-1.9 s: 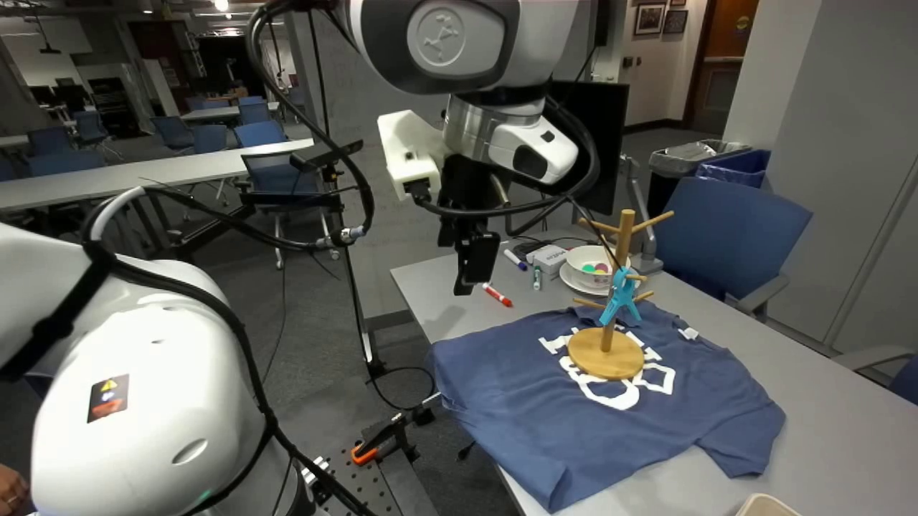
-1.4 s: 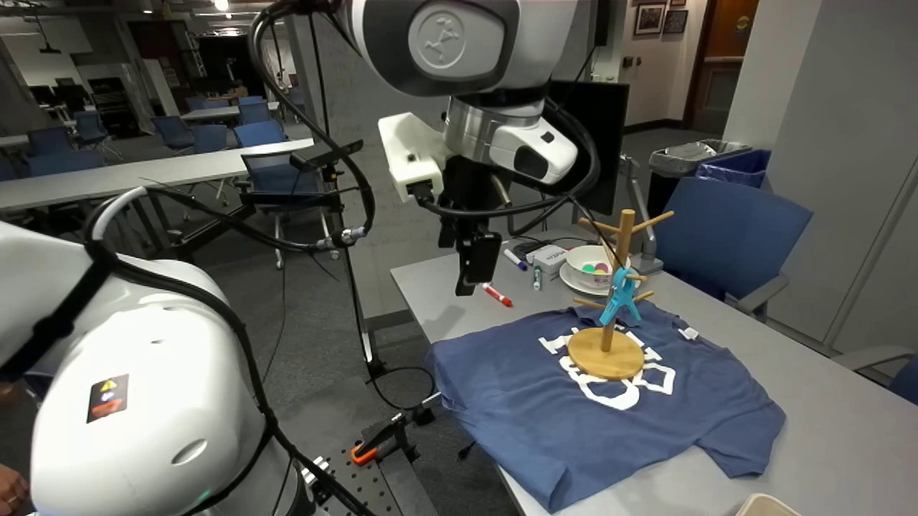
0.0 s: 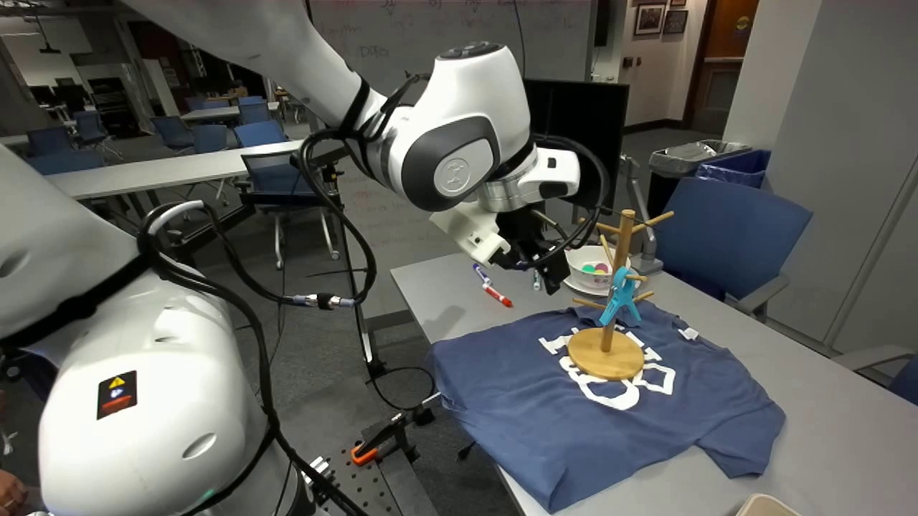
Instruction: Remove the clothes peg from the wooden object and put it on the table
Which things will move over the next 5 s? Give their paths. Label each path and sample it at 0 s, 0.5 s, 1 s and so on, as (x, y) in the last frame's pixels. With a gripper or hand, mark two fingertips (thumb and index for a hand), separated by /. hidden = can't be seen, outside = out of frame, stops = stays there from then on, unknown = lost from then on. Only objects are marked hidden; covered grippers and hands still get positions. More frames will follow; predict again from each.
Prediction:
human hand: (17, 484)/(24, 499) (24, 397)/(37, 393) outside outside outside outside outside outside outside outside (50, 414)/(68, 422)
gripper: (553, 289)/(517, 264) (581, 309)/(543, 286) (609, 318)/(567, 296) (608, 313)/(569, 292) (605, 319)/(567, 298) (630, 317)/(591, 297) (622, 319)/(585, 299) (629, 313)/(593, 294) (632, 318)/(596, 299) (642, 317)/(606, 299) (644, 320)/(610, 303)

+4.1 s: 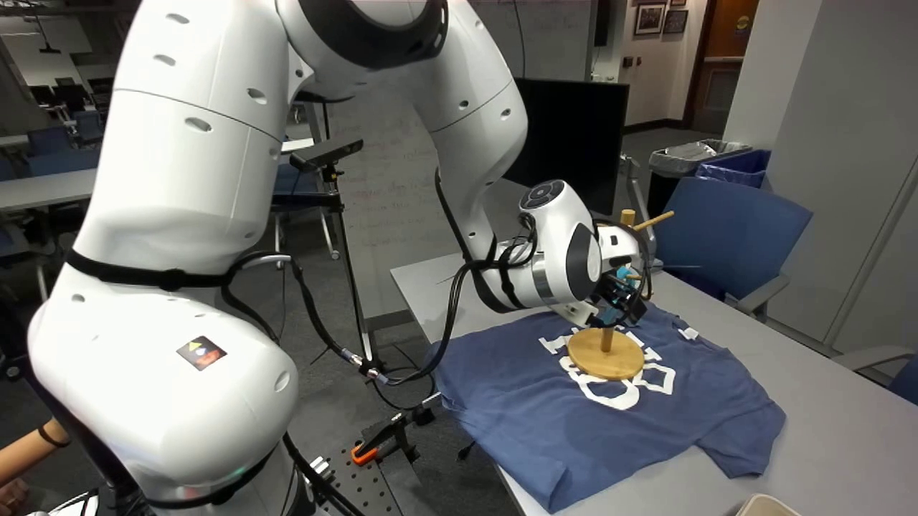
blue clothes peg: (621, 297) (622, 297) (625, 297) (633, 299) (636, 298) (644, 295) (657, 293) (665, 302) (667, 321) (670, 341) (643, 358)
human hand: outside outside (50, 414)/(67, 422) (45, 416)/(65, 422) (36, 412)/(60, 421) (28, 415)/(53, 427) (21, 423)/(47, 435) (15, 428)/(40, 440) (10, 431)/(35, 439) (5, 434)/(29, 439) (29, 449)/(67, 449)
gripper: (632, 319)/(597, 300) (642, 317)/(606, 299) (643, 321)/(612, 305) (634, 321)/(623, 315) (632, 318)/(622, 313) (632, 311)/(622, 307) (647, 314)/(636, 309) (670, 324)/(659, 319) (681, 345)/(669, 338) (664, 370)/(654, 362) (633, 382)/(624, 374)

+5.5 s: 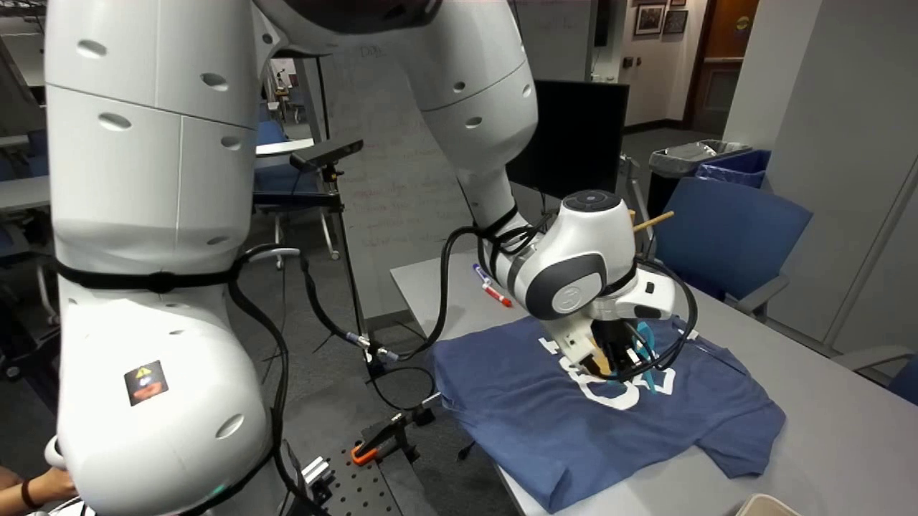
blue clothes peg: (638, 357) (642, 369) (651, 382) (647, 387) (644, 386) stops
human hand: (57, 467)/(75, 473) outside outside outside outside outside (9, 410)/(29, 410) (18, 477)/(26, 493) (22, 483)/(29, 501) (26, 486)/(32, 504) (29, 487)/(34, 506)
gripper: (624, 378)/(616, 369) (625, 384)/(618, 374) (634, 398)/(627, 388) (639, 406)/(624, 386) (648, 413)/(619, 377) (641, 404)/(608, 370) (618, 376)/(582, 348) (610, 344)/(571, 323) (599, 319)/(558, 303) (590, 312)/(549, 296) (589, 313)/(548, 297)

